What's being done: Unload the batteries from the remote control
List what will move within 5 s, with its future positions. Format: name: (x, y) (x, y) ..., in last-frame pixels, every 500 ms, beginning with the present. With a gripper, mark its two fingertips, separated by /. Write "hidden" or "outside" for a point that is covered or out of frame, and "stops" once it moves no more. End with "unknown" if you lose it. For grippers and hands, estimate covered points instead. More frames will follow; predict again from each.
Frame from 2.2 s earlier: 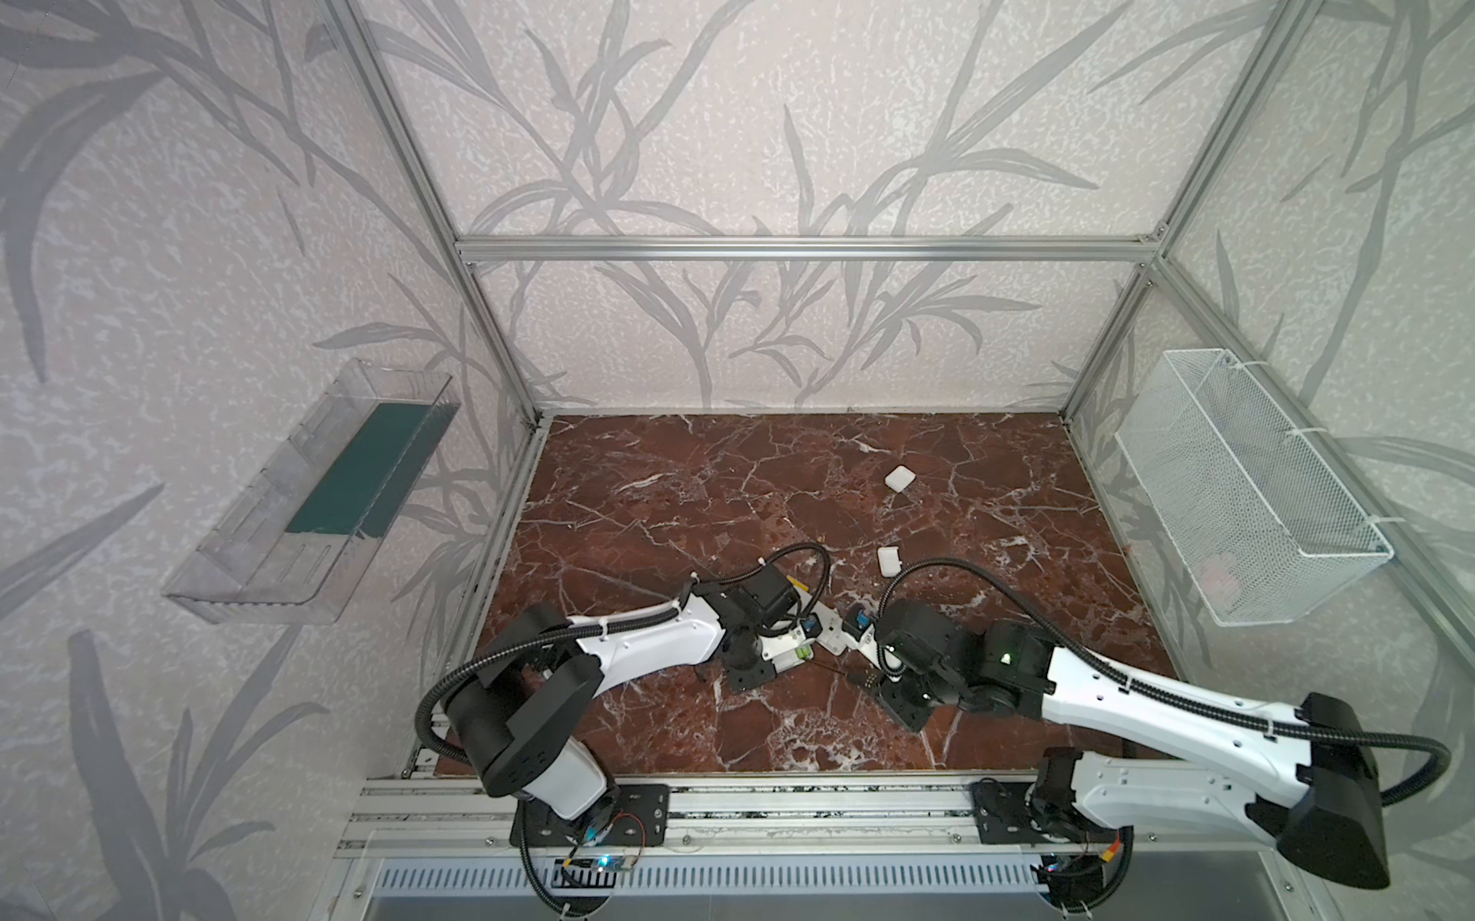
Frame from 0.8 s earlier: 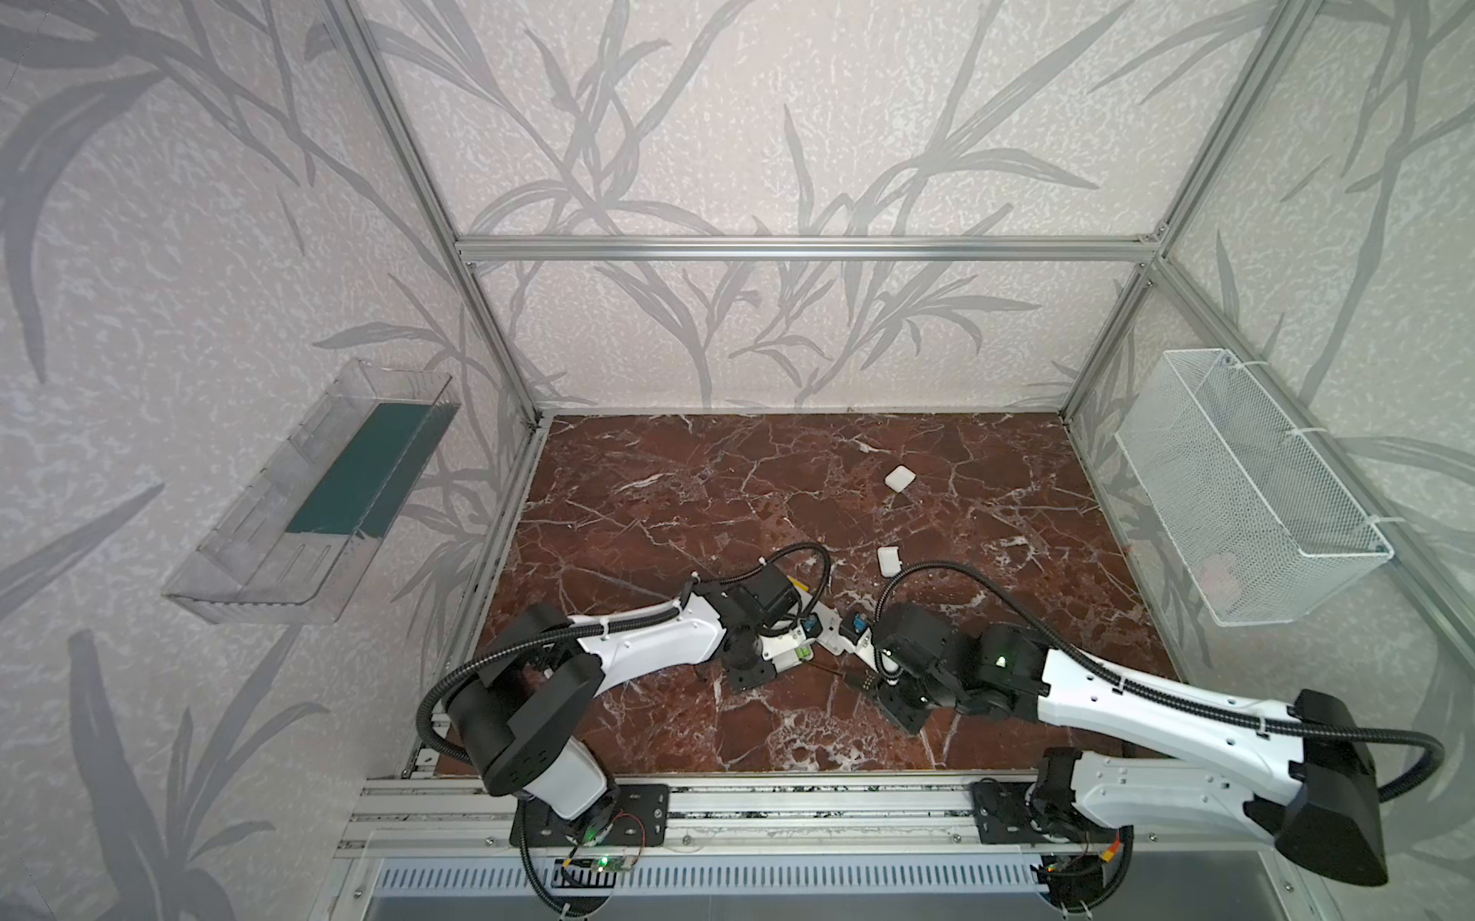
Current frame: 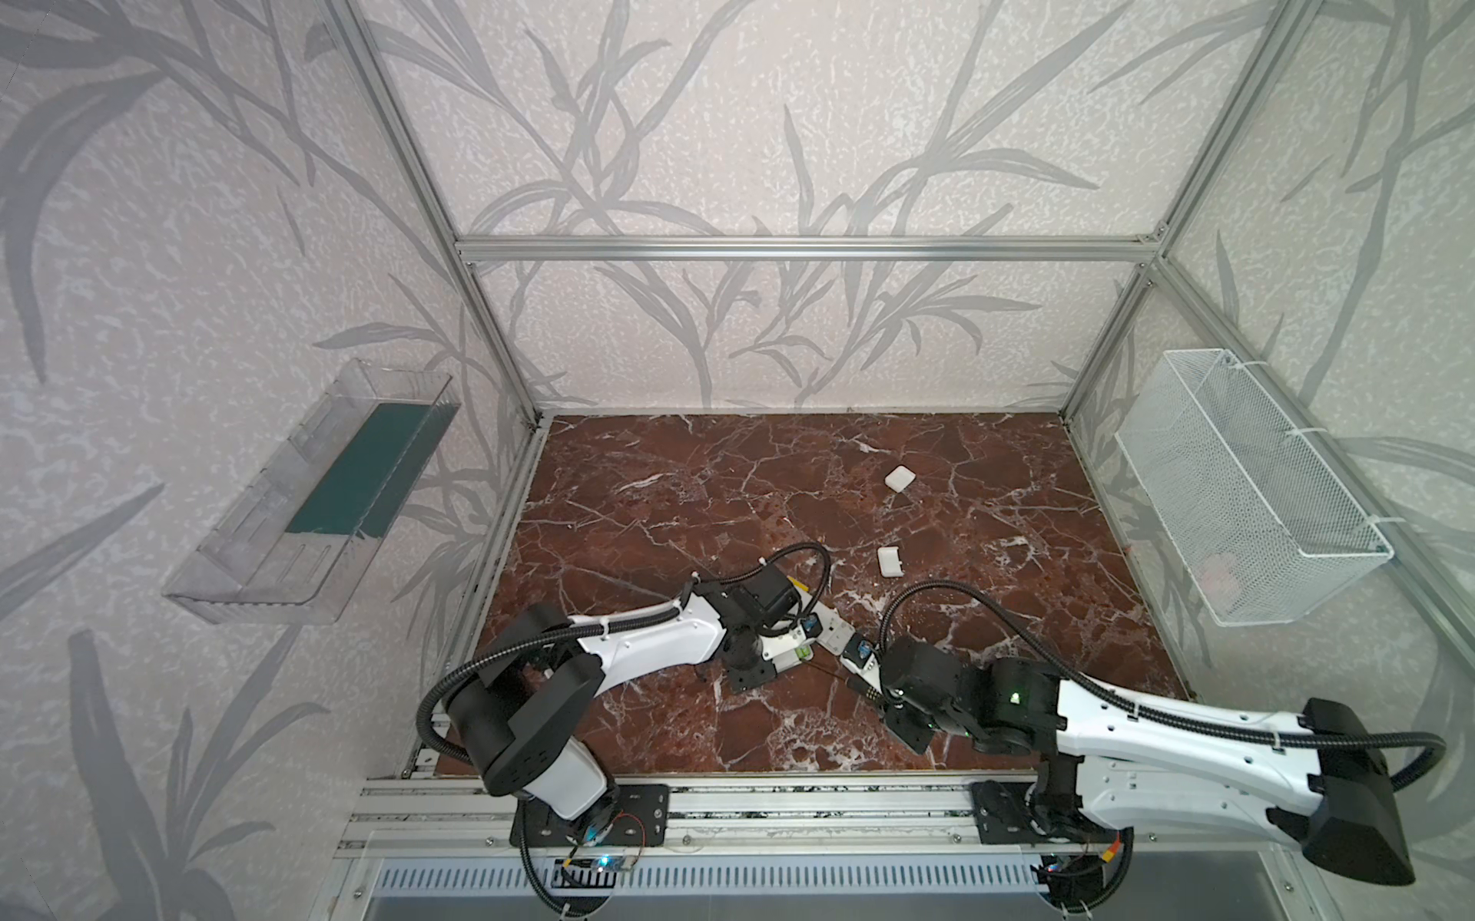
right gripper: (883, 718)/(892, 709) (884, 722)/(893, 713) (885, 726)/(894, 717) (887, 734)/(897, 725) (889, 745)/(899, 735) (888, 762)/(897, 753) (884, 769)/(893, 759) (880, 767)/(890, 758) stops

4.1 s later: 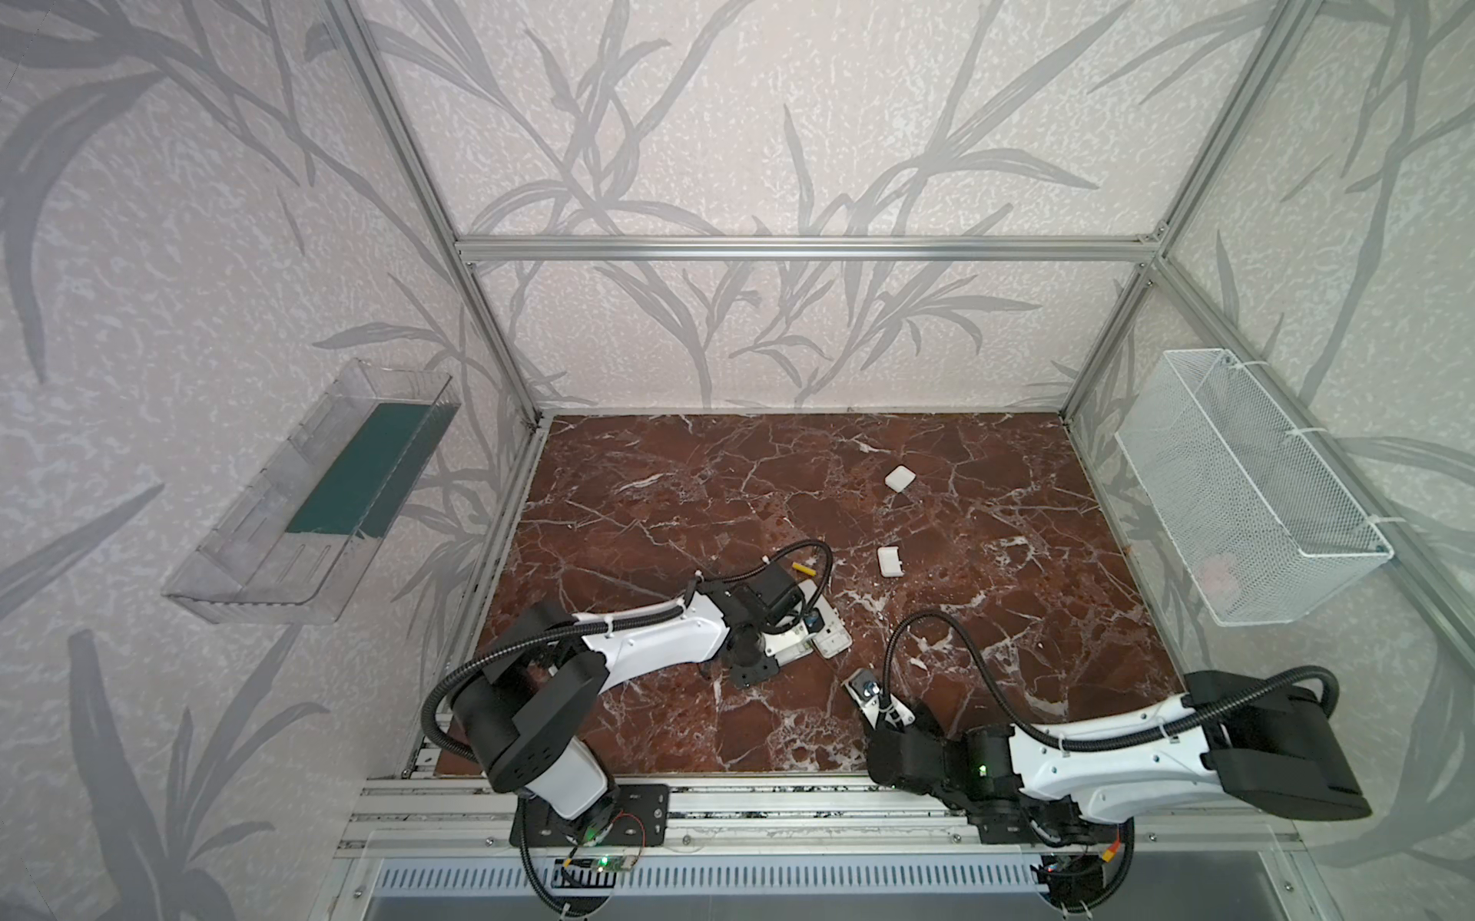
left gripper: (756, 686)/(744, 659) (752, 688)/(741, 661) (748, 691)/(737, 663) (744, 693)/(733, 665) (754, 692)/(740, 662) (762, 689)/(746, 657) (756, 657)/(737, 632) (750, 639)/(727, 621) (742, 656)/(721, 636) (749, 661)/(733, 638) (761, 686)/(747, 661)
right gripper: (876, 764)/(885, 755) (880, 760)/(890, 751) (885, 755)/(894, 746) (890, 751)/(899, 741) (888, 749)/(898, 740) (887, 748)/(897, 739) (888, 748)/(897, 739) (889, 750)/(898, 741) (873, 739)/(882, 730) (855, 716)/(864, 707) (841, 709)/(850, 700)

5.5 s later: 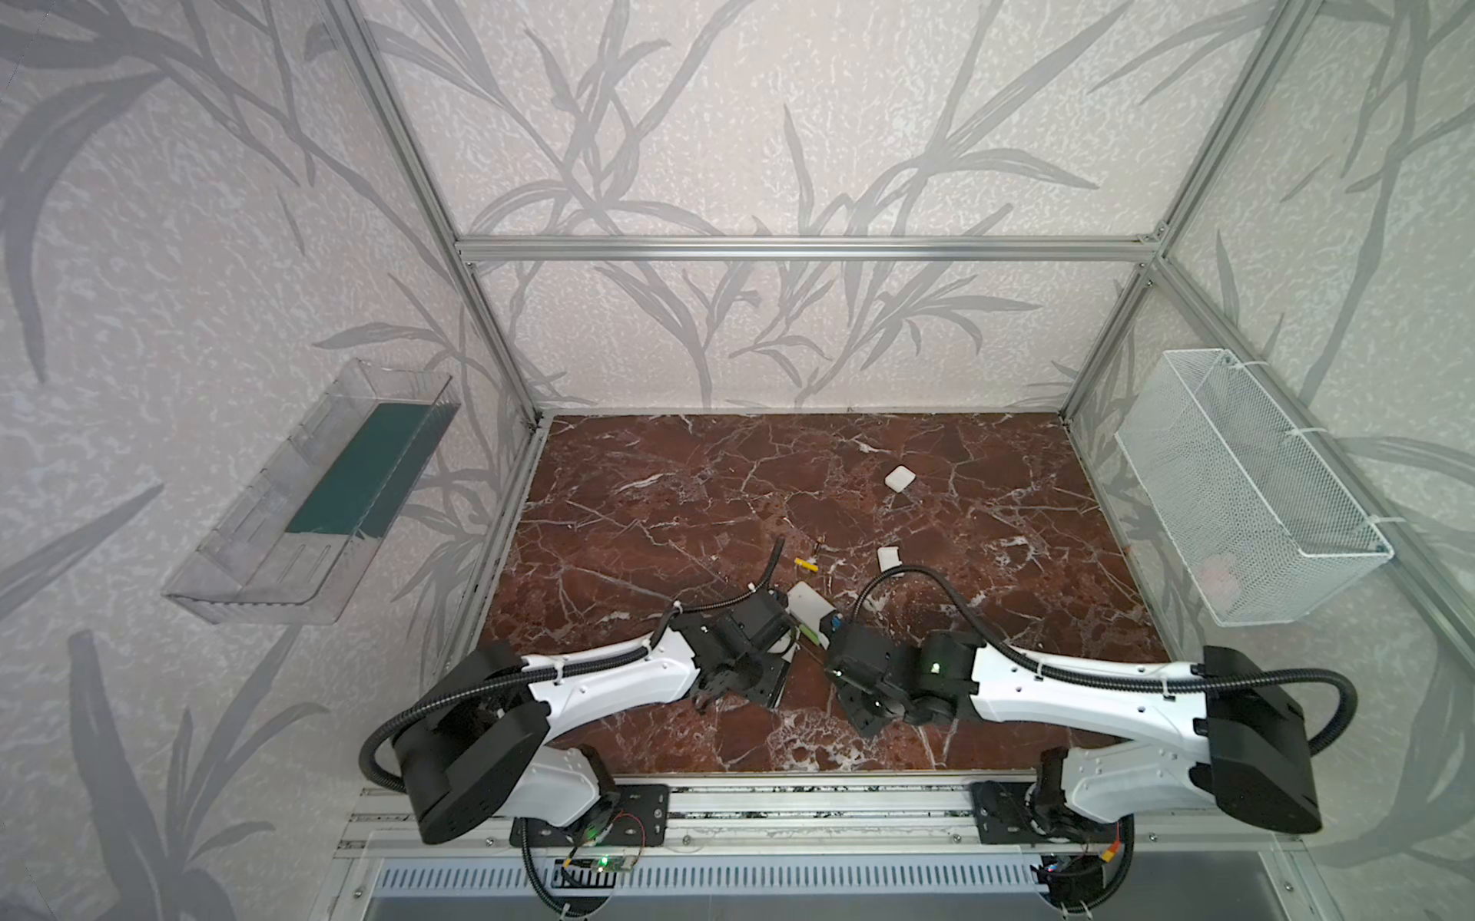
green battery: hidden hidden (721, 566) (682, 548) hidden hidden hidden hidden hidden hidden hidden
left gripper: (772, 705)/(756, 682) (770, 705)/(754, 682) (770, 705)/(754, 682) (758, 667)/(741, 646) (710, 586)/(692, 567) (658, 567)/(647, 543) (628, 574)/(619, 549) (601, 579)/(594, 554) (598, 573)/(593, 547) (602, 568)/(598, 543) (604, 566)/(602, 538)
right gripper: (834, 700)/(844, 691) (829, 698)/(838, 689) (825, 714)/(834, 705) (854, 699)/(863, 690) (879, 680)/(888, 671) (882, 683)/(891, 674) (887, 689)/(897, 679) (894, 693)/(903, 684) (908, 689)/(918, 680) (909, 672)/(918, 666) (898, 659)/(908, 651)

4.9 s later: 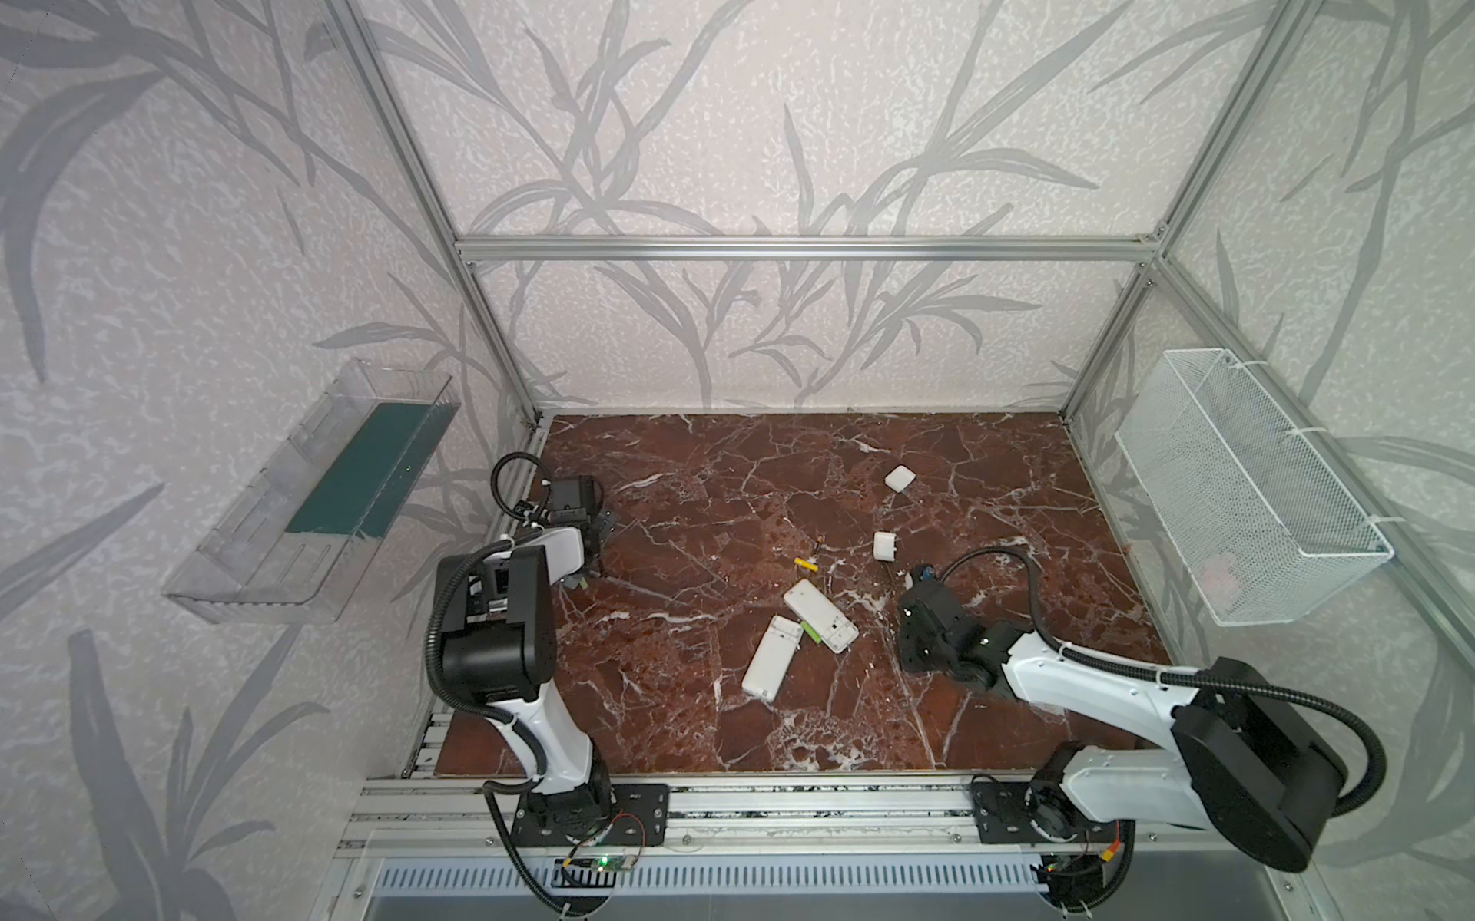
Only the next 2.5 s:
left gripper: (604, 566)/(602, 539) (604, 562)/(608, 534) (604, 566)/(613, 536) (641, 534)/(625, 509) (643, 569)/(629, 541) (636, 578)/(622, 550)
right gripper: (899, 659)/(908, 652) (894, 661)/(906, 649) (892, 665)/(890, 633) (929, 606)/(924, 576) (947, 601)/(945, 569) (940, 585)/(938, 557)

